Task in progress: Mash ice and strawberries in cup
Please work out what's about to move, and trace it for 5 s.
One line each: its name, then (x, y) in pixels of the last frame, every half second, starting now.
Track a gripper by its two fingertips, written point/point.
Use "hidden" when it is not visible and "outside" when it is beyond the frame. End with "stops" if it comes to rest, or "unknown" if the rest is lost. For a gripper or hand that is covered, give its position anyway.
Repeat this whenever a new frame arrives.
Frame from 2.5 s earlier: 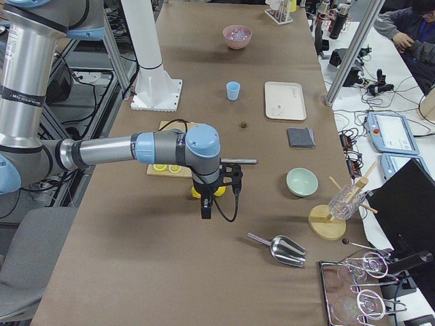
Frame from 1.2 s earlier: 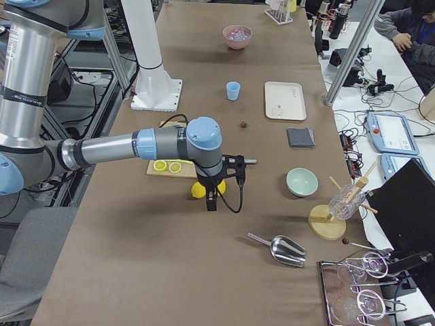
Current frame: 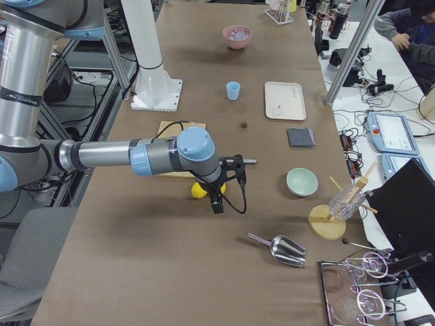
clear ice cube: (237, 36) (237, 36) (237, 36) (237, 36) (237, 36) (237, 36) (237, 36) (237, 34) (241, 31) (246, 33) (244, 51)
robot's left gripper: outside outside/(242, 1) (243, 18)/(240, 23) (240, 29)/(237, 34) (239, 32)/(236, 37) (238, 34)/(236, 38) (238, 35)/(236, 39) (238, 35)/(237, 37) (241, 30)/(239, 31) (247, 33)/(246, 34) (242, 54)/(241, 55)

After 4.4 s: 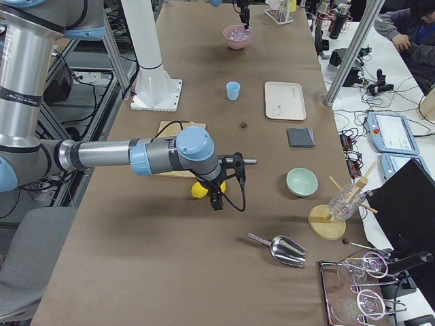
clear ice cube: (247, 30) (245, 47) (239, 68) (235, 77) (231, 83) hidden hidden hidden hidden hidden hidden
robot's left gripper: (247, 31)/(246, 32) (244, 49)/(243, 50) (237, 72)/(236, 73) (232, 81)/(232, 82) (230, 82)/(229, 84) (229, 77)/(227, 82) (229, 63)/(226, 70) (237, 44)/(233, 50) (239, 31)/(233, 37) (239, 32)/(233, 38) (239, 34)/(234, 40)

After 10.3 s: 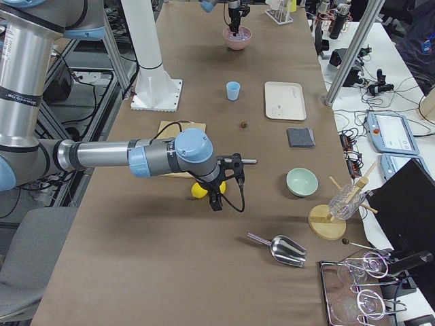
robot's left gripper: (236, 36)/(234, 38) (236, 34)/(234, 37) (234, 33)/(233, 37) (231, 35)/(232, 38) (227, 40)/(228, 43) (225, 42)/(226, 45) (226, 42)/(226, 44) (226, 41)/(226, 44) (226, 41)/(226, 44) (228, 39)/(227, 41) (234, 32)/(233, 34)

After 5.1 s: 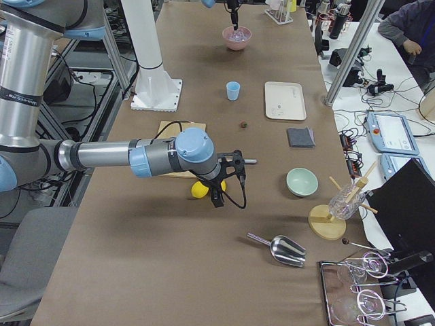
clear ice cube: (236, 31) (237, 44) (238, 57) (239, 67) hidden hidden hidden hidden hidden hidden hidden
robot's left gripper: (236, 32)/(235, 33) (244, 35)/(244, 35) (244, 49)/(244, 49) (237, 71)/(238, 72) (236, 78)/(237, 79) (235, 80)/(236, 81) (233, 78)/(235, 79) (230, 67)/(230, 72) (234, 38)/(232, 46) (239, 12)/(236, 20) outside
robot's right gripper: (218, 177)/(221, 201) (217, 177)/(221, 201) (217, 178)/(220, 202) (217, 177)/(221, 201) (217, 177)/(221, 201) (217, 177)/(221, 201) (217, 177)/(221, 201) (217, 178)/(220, 202) (218, 177)/(221, 201) (225, 163)/(226, 186) (237, 137)/(236, 157)

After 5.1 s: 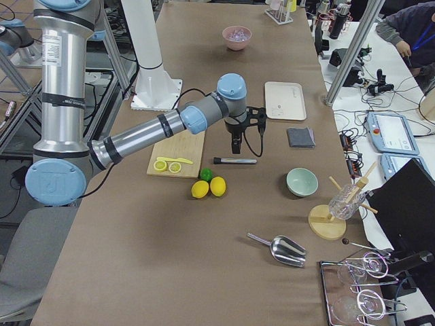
small red strawberry: hidden hidden (244, 124) (244, 124) (244, 124) (244, 122) (243, 117) (238, 103) (233, 89) hidden hidden
robot's right gripper: (239, 133)/(238, 152) (248, 119)/(246, 135) (250, 117)/(248, 130) (246, 118)/(244, 131) (244, 121)/(242, 133) (243, 122)/(241, 130) (245, 113)/(244, 118) (245, 89)/(245, 93) (233, 85)/(232, 89) (229, 84)/(229, 88) (230, 77)/(229, 88)

